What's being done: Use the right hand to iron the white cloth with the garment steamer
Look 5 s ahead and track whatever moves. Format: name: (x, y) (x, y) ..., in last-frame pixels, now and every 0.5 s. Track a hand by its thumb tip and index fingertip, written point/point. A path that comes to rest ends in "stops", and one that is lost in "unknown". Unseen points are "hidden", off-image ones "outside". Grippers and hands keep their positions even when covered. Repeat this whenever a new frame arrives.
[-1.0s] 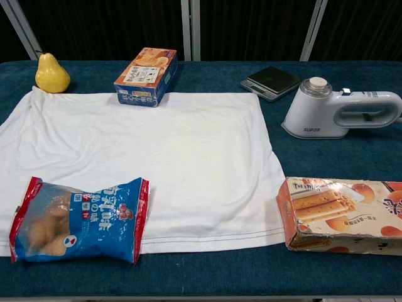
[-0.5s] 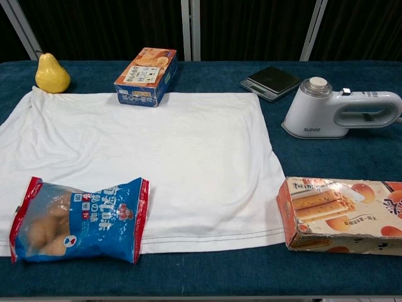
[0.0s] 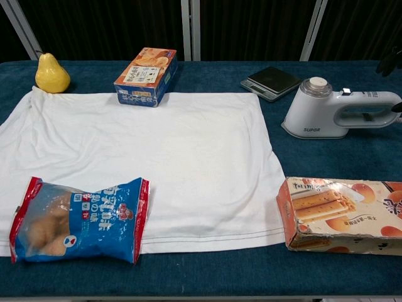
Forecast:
white garment steamer: (337, 110) (337, 110) (337, 110) (337, 110) (336, 109) (331, 95) (328, 74) (299, 80) (250, 124) (247, 124) (227, 117)
left robot hand: outside outside outside outside outside outside outside (51, 143)/(81, 132) (54, 151)/(82, 143) stops
right robot hand: (392, 109)/(378, 71) (357, 119)/(349, 89) (347, 127)/(345, 98) (344, 134)/(347, 109) (339, 133)/(347, 114) (330, 118)/(341, 102) (329, 96)/(339, 79) (300, 101)/(308, 82) (255, 141)/(257, 124) (251, 141)/(253, 125) (230, 137)/(234, 121)

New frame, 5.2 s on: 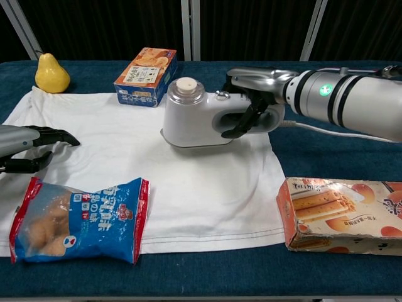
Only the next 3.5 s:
white garment steamer: (219, 114) (214, 110) (240, 88) (241, 103) (234, 127) (248, 108) (292, 86) (331, 101)
left robot hand: (51, 152)/(79, 144) (52, 152)/(80, 144) (52, 150)/(80, 143) (53, 149)/(80, 142) (53, 149)/(81, 142) (51, 148)/(78, 141) (31, 130)/(61, 122) outside
right robot hand: (222, 135)/(226, 119) (215, 128)/(219, 114) (240, 108)/(247, 93) (242, 122)/(248, 108) (238, 145)/(241, 130) (249, 126)/(254, 113) (291, 106)/(300, 91) (337, 122)/(340, 97)

